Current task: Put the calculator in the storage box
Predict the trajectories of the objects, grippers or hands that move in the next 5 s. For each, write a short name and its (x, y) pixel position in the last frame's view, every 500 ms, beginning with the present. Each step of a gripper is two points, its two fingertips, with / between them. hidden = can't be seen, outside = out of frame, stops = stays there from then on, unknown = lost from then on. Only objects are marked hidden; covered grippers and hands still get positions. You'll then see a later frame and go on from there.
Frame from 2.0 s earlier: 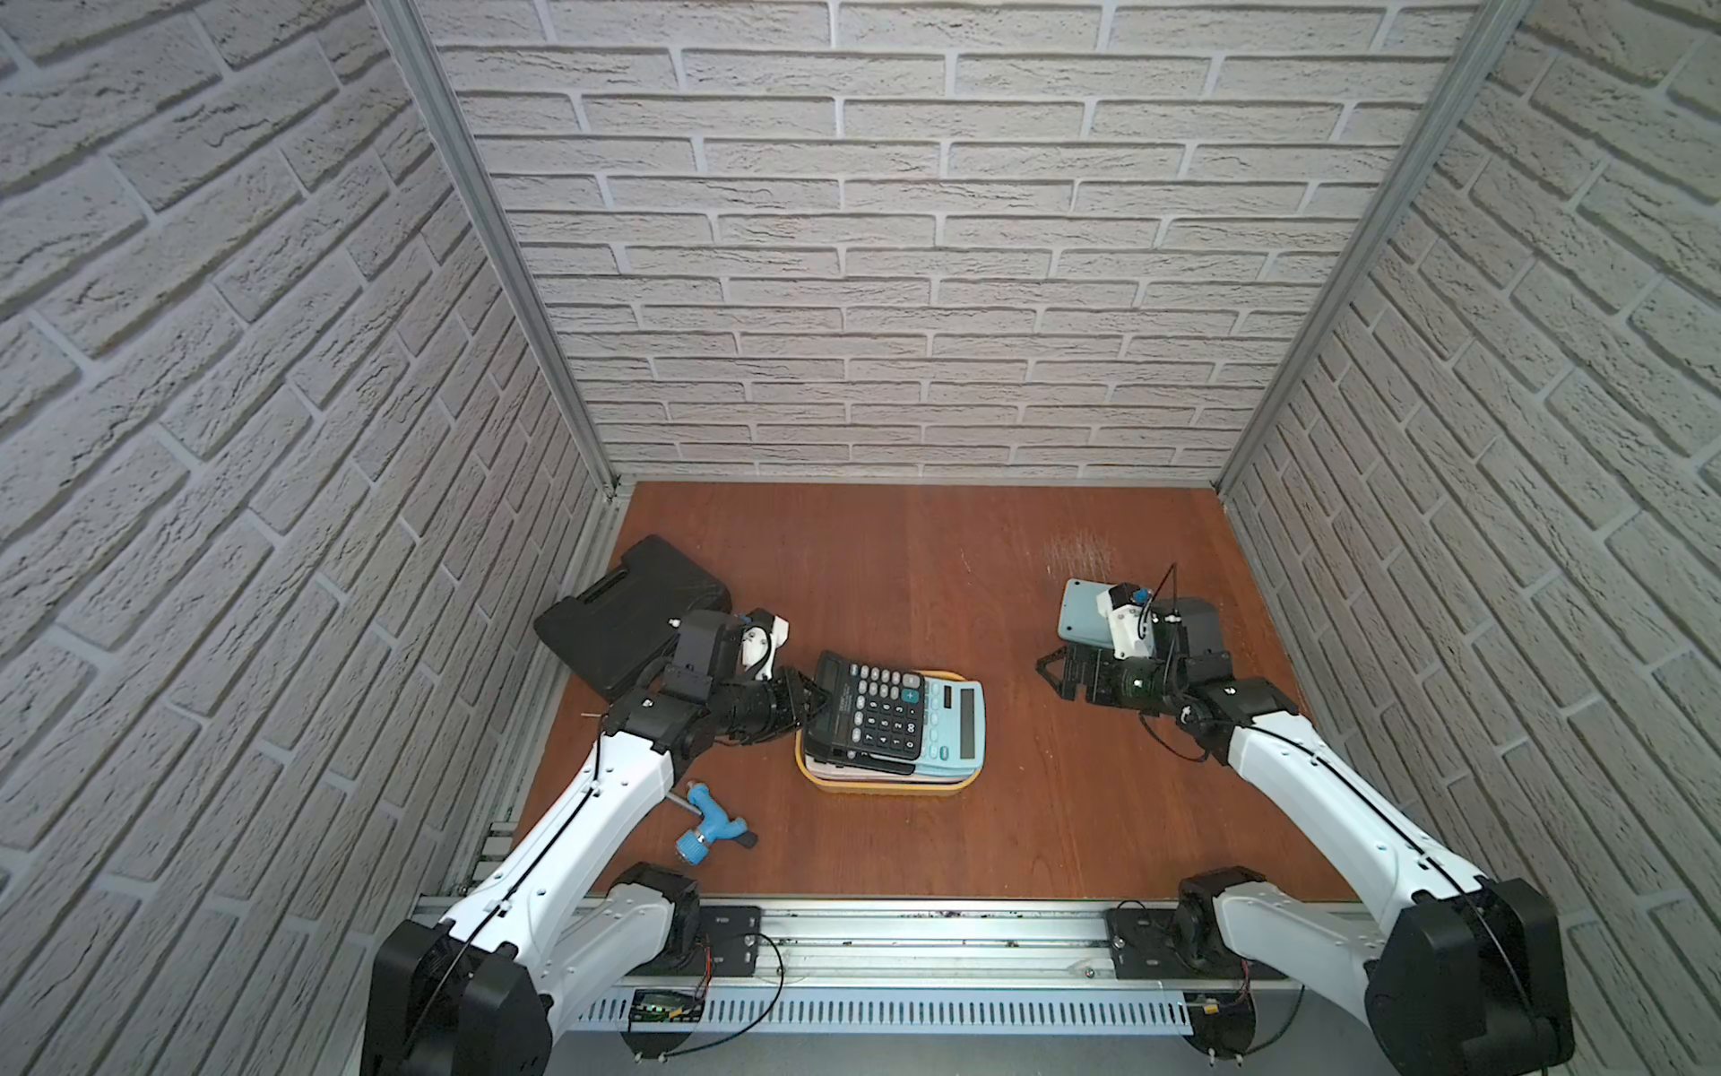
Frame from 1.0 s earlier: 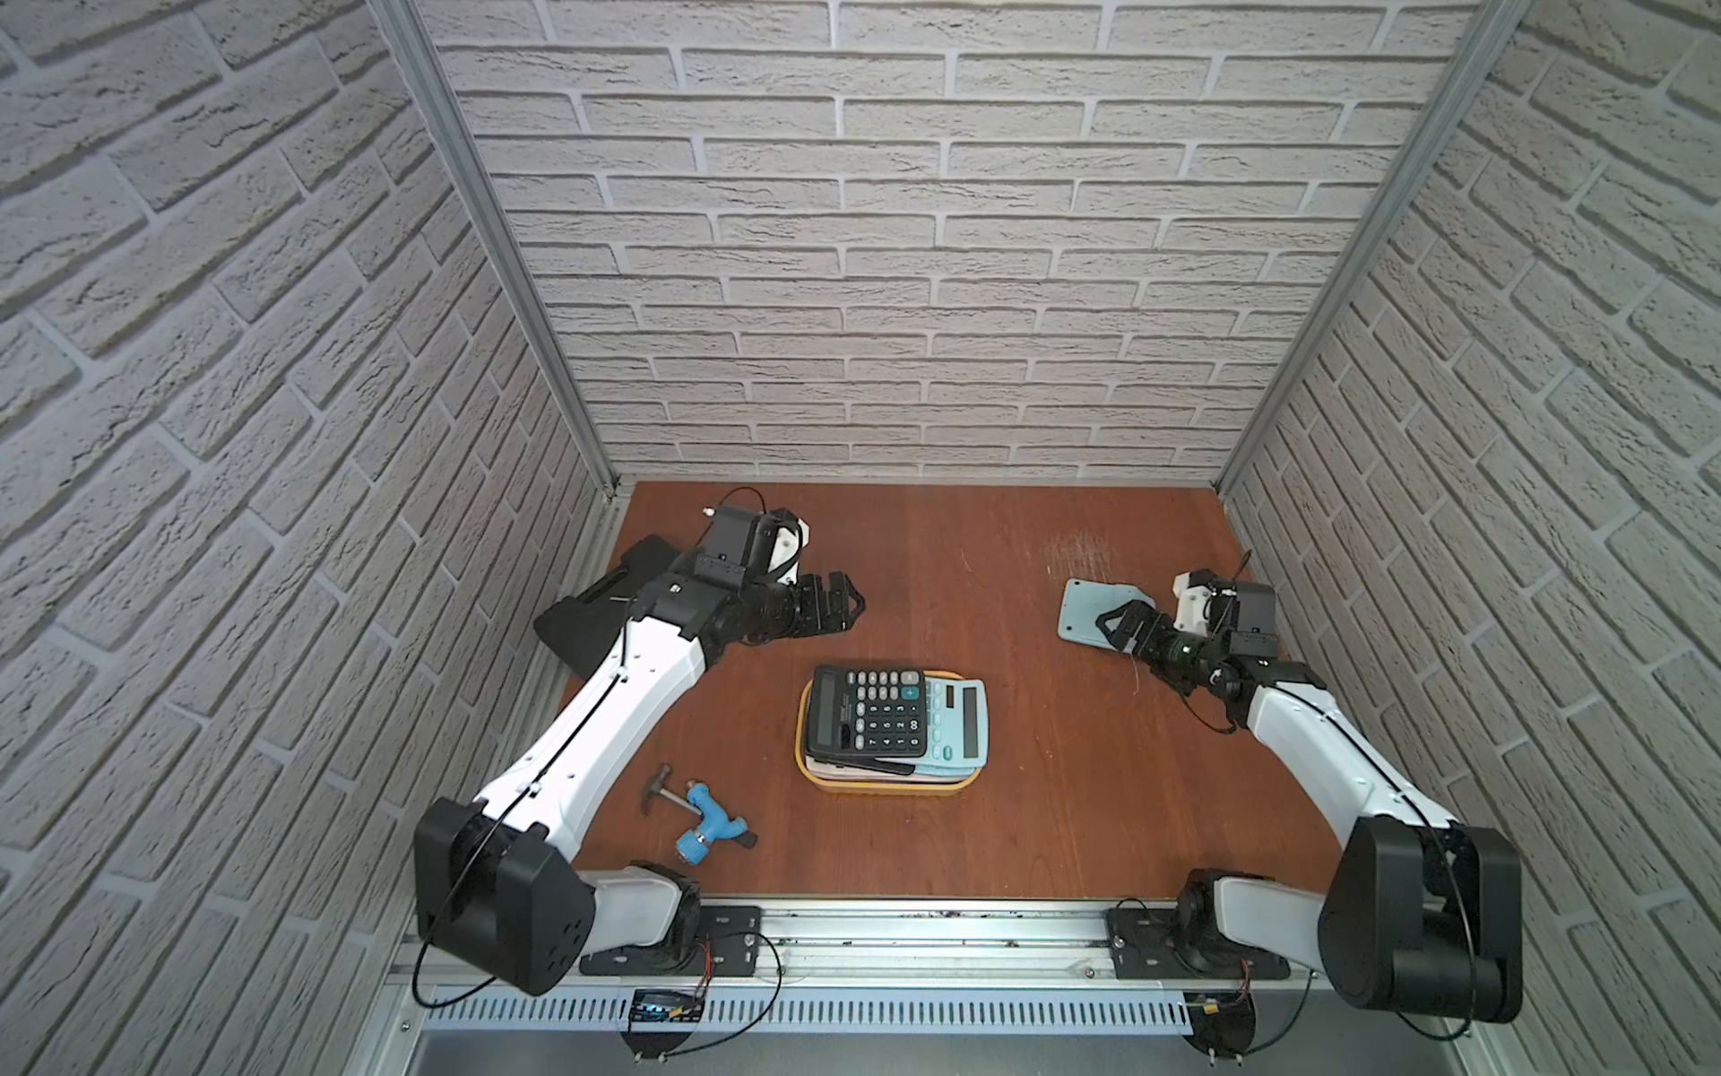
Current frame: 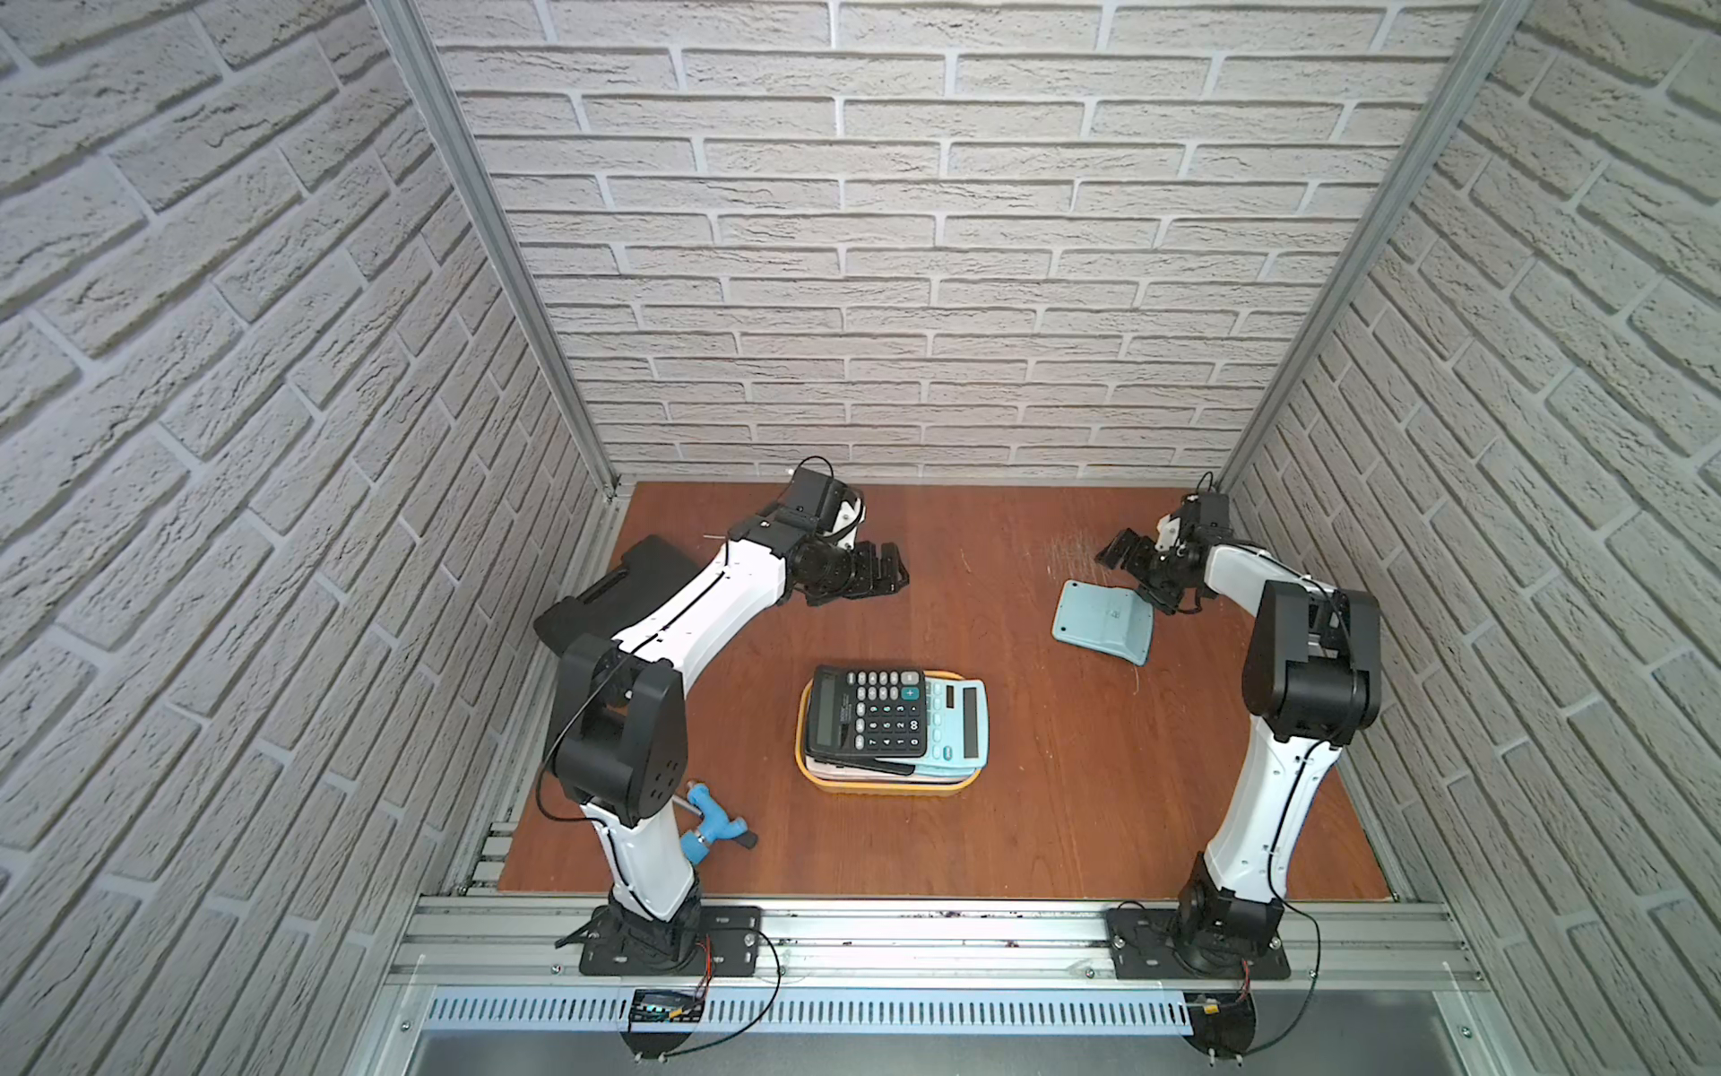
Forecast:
light blue calculator: (1102, 621) (1091, 629) (1064, 644) (1037, 642) (1018, 642) (1020, 629) (1029, 609) (1027, 588) (982, 589) (963, 584) (955, 584)
robot's left gripper: (853, 590)/(909, 581) (873, 591)/(929, 583) (914, 587)/(967, 582) (949, 610)/(1002, 606) (978, 628)/(1031, 625) (976, 632)/(1027, 625) (950, 578)/(1004, 568) (930, 563)/(984, 545) (908, 575)/(956, 552) (938, 570)/(945, 565) (933, 574)/(941, 569)
robot's right gripper: (1101, 557)/(1141, 591) (1093, 587)/(1132, 621) (1062, 634)/(1096, 666) (1052, 635)/(1067, 655) (1038, 639)/(1046, 654) (1021, 629)/(1024, 640) (1032, 618)/(1044, 623) (1034, 619)/(1054, 610) (980, 615)/(995, 600) (962, 614)/(975, 600) (945, 637)/(988, 598)

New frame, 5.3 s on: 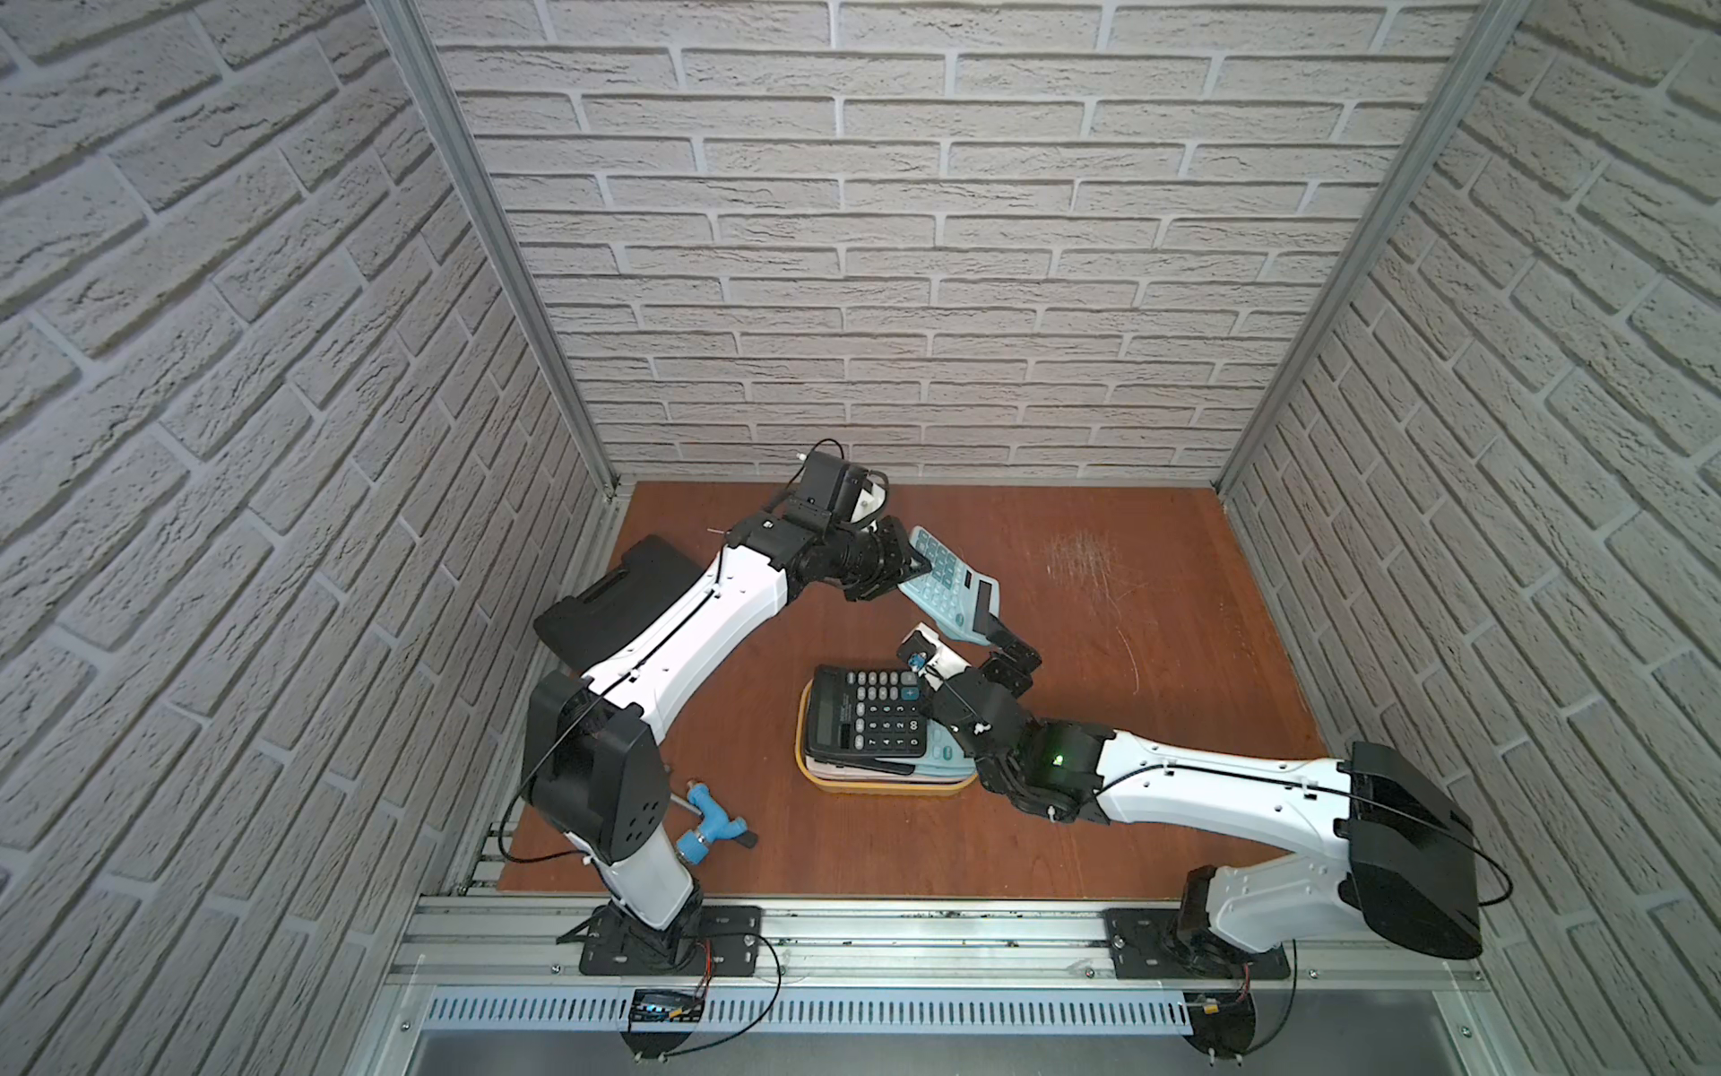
light blue calculator: (949, 584) (930, 582) (924, 596) (932, 600) (943, 595) (951, 599) (952, 623) (942, 681) (931, 695) stops
robot's left gripper: (922, 572)/(930, 567) (901, 578)/(908, 573) (899, 584)/(906, 581) (899, 597)/(903, 593) (915, 596)/(918, 591) (917, 599)/(922, 592) (856, 613)/(892, 590) (771, 648)/(829, 631) (765, 665)/(824, 648) stops
robot's right gripper: (940, 664)/(992, 617) (978, 674)/(1043, 638) (997, 653)/(1042, 644) (993, 612)/(1006, 628) (982, 606)/(987, 620) (985, 612)/(986, 616) (991, 635)/(993, 639) (977, 694)/(982, 698) (965, 703)/(970, 707) (956, 706)/(963, 712) (963, 715)/(980, 727)

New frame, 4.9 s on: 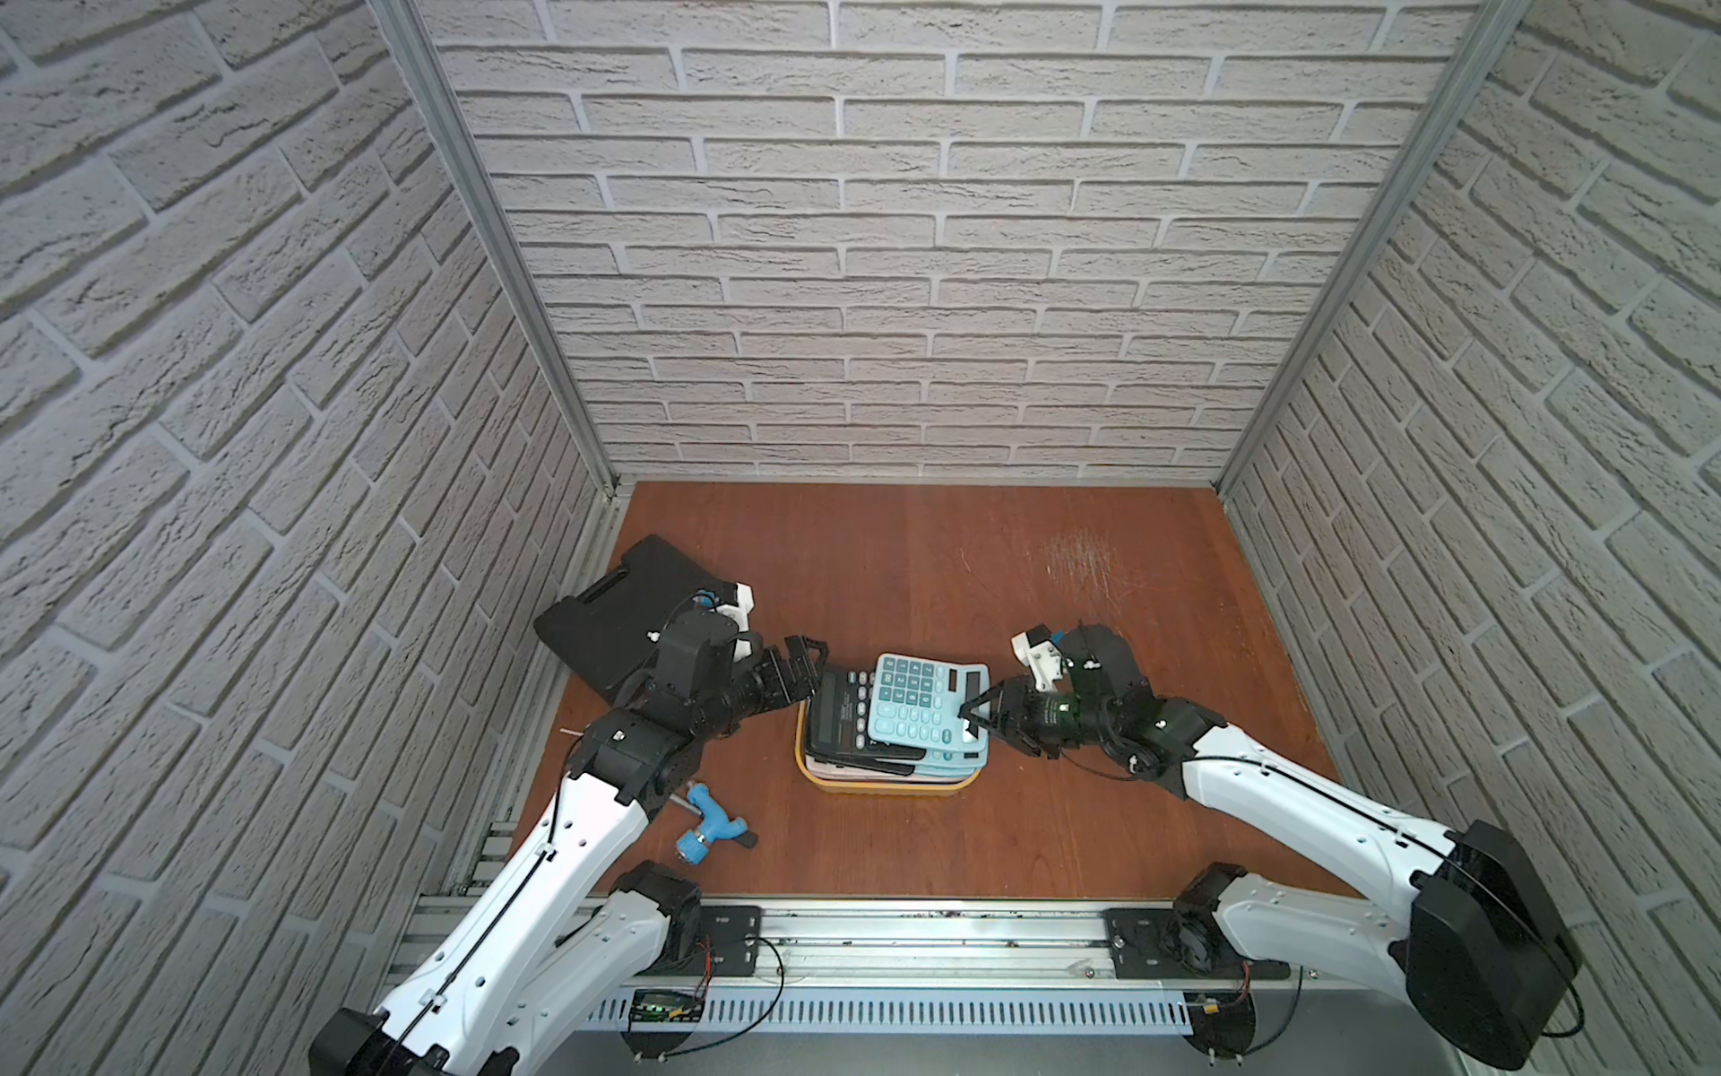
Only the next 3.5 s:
robot's left gripper: (765, 666)/(825, 649) (761, 672)/(821, 655) (739, 672)/(805, 660) (686, 688)/(759, 677) (681, 664)/(752, 648) (641, 664)/(710, 654) (663, 639)/(728, 638) (683, 620)/(746, 626)
robot's right gripper: (960, 712)/(975, 724) (965, 714)/(1005, 734) (992, 704)/(1047, 711) (1051, 694)/(1115, 679) (1067, 676)/(1138, 657) (1145, 646)/(1217, 660) (1136, 645)/(1202, 662) (1107, 638)/(1171, 643)

